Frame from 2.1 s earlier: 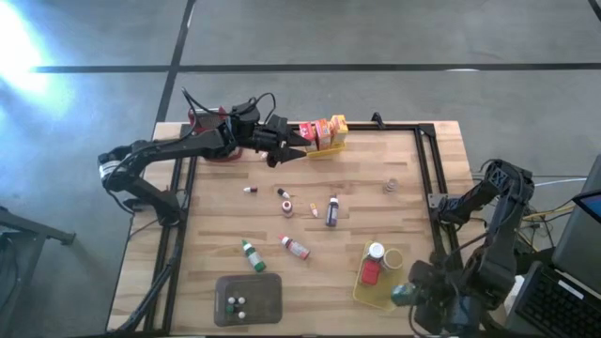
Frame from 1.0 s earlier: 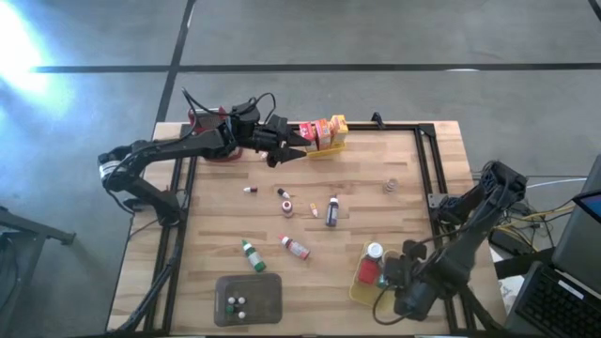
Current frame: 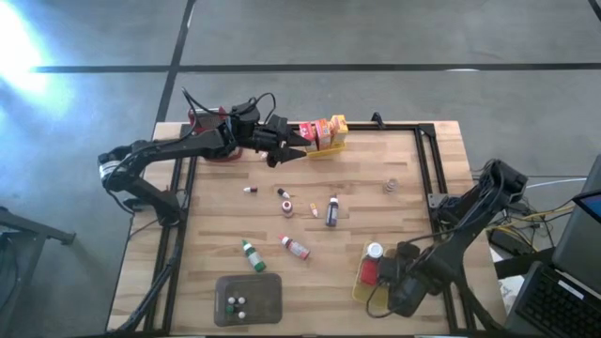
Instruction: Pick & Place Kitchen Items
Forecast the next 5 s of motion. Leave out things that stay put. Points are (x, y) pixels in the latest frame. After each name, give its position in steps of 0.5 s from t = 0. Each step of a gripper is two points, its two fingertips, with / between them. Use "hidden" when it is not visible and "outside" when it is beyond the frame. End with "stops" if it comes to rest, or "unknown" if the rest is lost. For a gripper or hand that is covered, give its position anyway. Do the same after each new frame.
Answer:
robot's left gripper: (307, 154)/(311, 143) (307, 154)/(311, 143) (307, 154)/(311, 143) (307, 154)/(311, 143) (307, 154)/(311, 143) (307, 154)/(311, 143) (307, 153)/(311, 143) (307, 153)/(311, 143) (307, 159)/(312, 146) (292, 197)/(305, 180) (299, 188)/(302, 185)
robot's right gripper: (389, 292)/(392, 274) (392, 270)/(396, 256) (376, 226)/(378, 220) (375, 200)/(375, 200) (400, 187)/(400, 187) (417, 184)/(417, 184) stops

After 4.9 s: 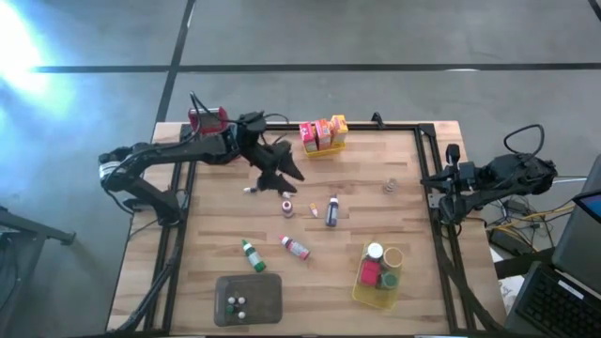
robot's left gripper: (297, 192)/(304, 180) (302, 155)/(294, 171) (301, 147)/(293, 161) (297, 154)/(299, 170) (298, 153)/(302, 168) (283, 152)/(288, 166) (260, 168)/(262, 181) (252, 176)/(254, 189) (249, 173)/(250, 184) (259, 156)/(264, 164) (261, 149)/(267, 157)
robot's right gripper: (420, 183)/(420, 182) (420, 182)/(420, 182) (420, 182)/(420, 182) (420, 182)/(420, 182) (420, 182)/(420, 182) (415, 176)/(415, 176) (387, 184)/(387, 184) (366, 195)/(366, 195) (356, 175)/(357, 173) (343, 167)/(346, 159) (343, 164)/(347, 156)

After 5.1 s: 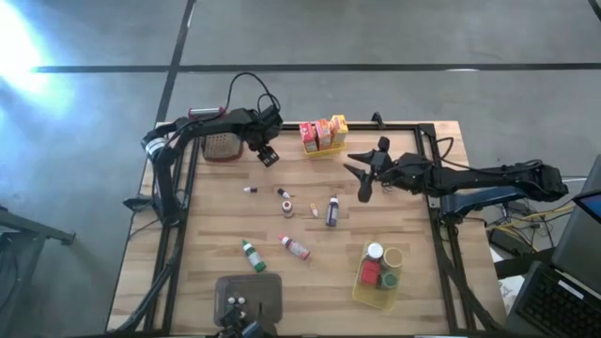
small orange bottle with white cap: hidden hidden hidden hidden hidden hidden hidden hidden (284, 197) (283, 213) (288, 218)
robot's left gripper: (259, 147)/(265, 155) (260, 151)/(266, 158) (260, 153)/(266, 160) (261, 154)/(265, 159) (262, 156)/(264, 158) (262, 156)/(264, 158) (258, 160)/(260, 162) (273, 187)/(274, 189) (279, 203)/(279, 206) (278, 216)/(278, 218) (285, 223)/(285, 224)
robot's right gripper: (343, 164)/(347, 156) (344, 163)/(347, 156) (343, 163)/(347, 155) (344, 161)/(346, 157) (345, 160)/(346, 158) (345, 161)/(346, 158) (344, 162)/(346, 158) (336, 185)/(336, 182) (309, 209)/(307, 202) (298, 217)/(295, 207) (296, 219)/(293, 208)

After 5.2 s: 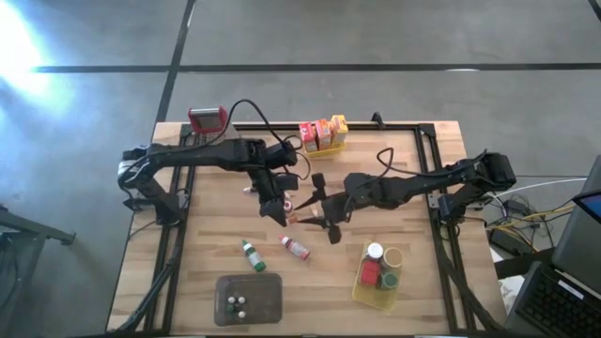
small orange bottle with white cap: (290, 220) (293, 219) (293, 218) (294, 218) (296, 218) (299, 218) (315, 208) (336, 197) (342, 192) stops
robot's left gripper: (286, 223)/(286, 225) (288, 221)/(288, 223) (288, 221)/(288, 222) (289, 220)/(289, 222) (290, 220)/(290, 222) (294, 214)/(293, 221) (299, 181)/(298, 194) (307, 177)/(305, 192) (334, 179)/(333, 196) (339, 183)/(338, 201) (340, 186)/(340, 196)
robot's right gripper: (297, 220)/(294, 209) (297, 222)/(295, 213) (297, 221)/(294, 213) (296, 219)/(295, 214) (296, 220)/(295, 214) (300, 219)/(299, 214) (316, 210)/(315, 206) (342, 197)/(342, 192) (345, 193)/(345, 188) stops

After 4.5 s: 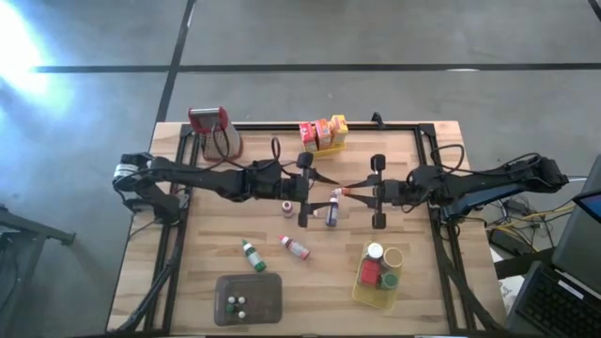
small orange bottle with white cap: (342, 192) (342, 192) (342, 192) (342, 192) (342, 192) (332, 189) (293, 187) (266, 212) (262, 238) hidden hidden
robot's left gripper: (339, 183)/(338, 201) (340, 186)/(340, 196) (341, 186)/(341, 195) (342, 186)/(342, 195) (341, 188)/(341, 192) (332, 185)/(332, 189) (289, 183)/(289, 187) (263, 206)/(264, 210) (261, 233)/(262, 236) (262, 253)/(260, 257) (257, 260)/(255, 263)
robot's right gripper: (345, 193)/(345, 188) (345, 192)/(345, 187) (345, 192)/(345, 187) (345, 192)/(345, 187) (345, 193)/(345, 187) (349, 195)/(349, 183) (375, 163)/(381, 151) (377, 163)/(385, 148) stops

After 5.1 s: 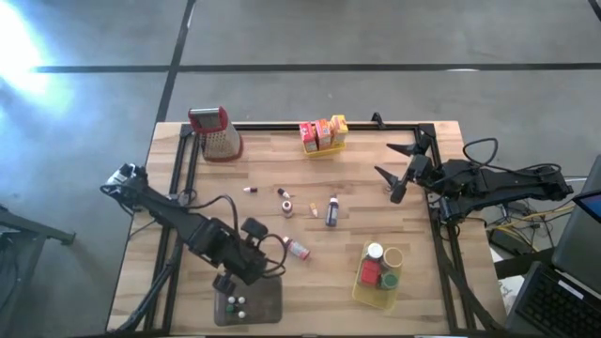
robot's left gripper: (255, 261)/(253, 264) (250, 269)/(247, 273) (243, 283)/(241, 287) (237, 283)/(235, 286) stops

